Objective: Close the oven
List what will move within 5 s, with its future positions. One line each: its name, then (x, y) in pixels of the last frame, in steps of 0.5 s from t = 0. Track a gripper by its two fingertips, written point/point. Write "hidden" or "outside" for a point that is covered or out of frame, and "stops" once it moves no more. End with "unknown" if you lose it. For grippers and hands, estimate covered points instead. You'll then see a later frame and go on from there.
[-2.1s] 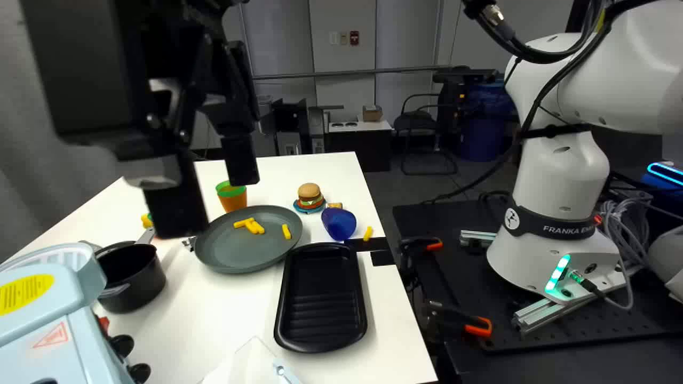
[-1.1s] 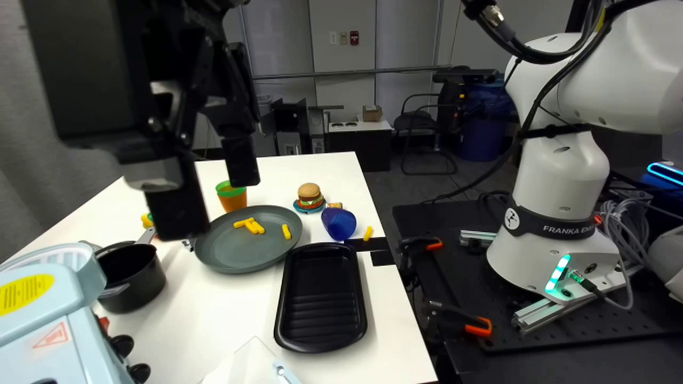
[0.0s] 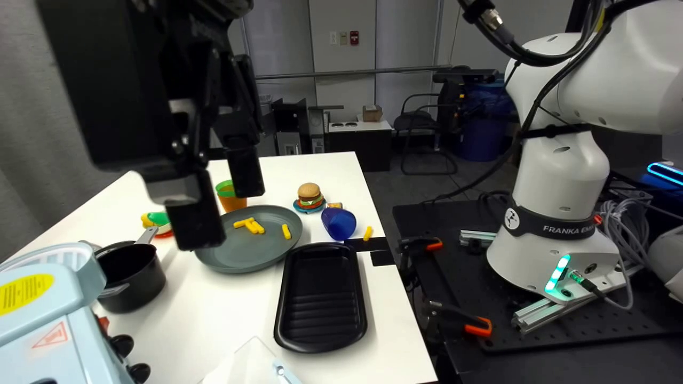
gripper: (251, 193)/(208, 241) (259, 221)/(247, 239) (258, 228)/(257, 229) (262, 222)/(262, 222) (271, 233)/(270, 233) (267, 247)/(266, 247) (258, 250)/(257, 251) (264, 263)/(264, 263) (266, 275)/(265, 275) (261, 285)/(260, 285) (260, 300)/(259, 300)

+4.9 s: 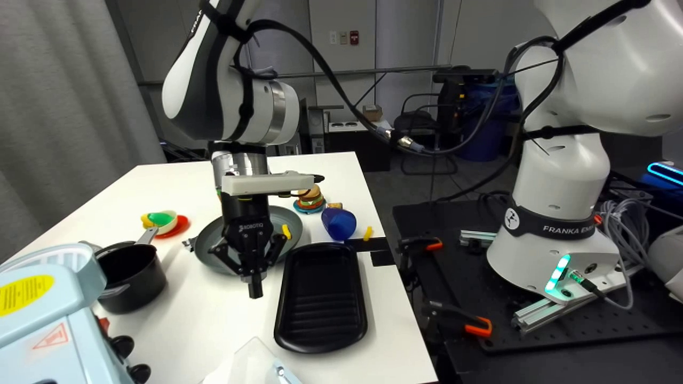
gripper: (260, 295)/(259, 296) (260, 310)/(259, 310) (257, 323)/(257, 323) (260, 333)/(259, 333) (258, 343)/(257, 343) (255, 345)/(254, 345) (252, 345)/(251, 346) (251, 342)/(250, 343) (257, 338)/(257, 338) (266, 348)/(265, 349) (275, 335)/(274, 336)

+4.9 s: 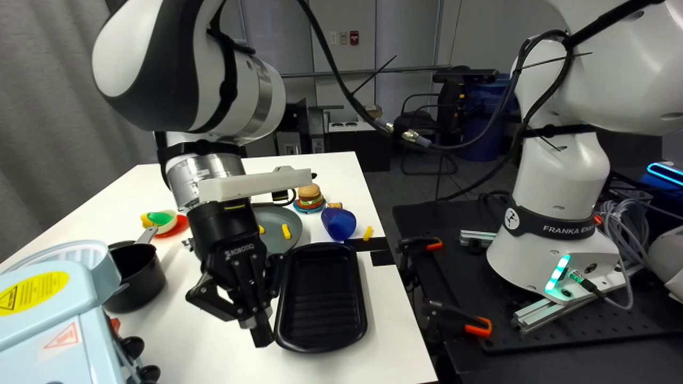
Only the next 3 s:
gripper: (270, 342)/(269, 343) (281, 313)/(280, 314) (285, 268)/(285, 269) (298, 229)/(298, 229) (310, 194)/(308, 202) (319, 160)/(312, 184) (328, 136)/(320, 160)

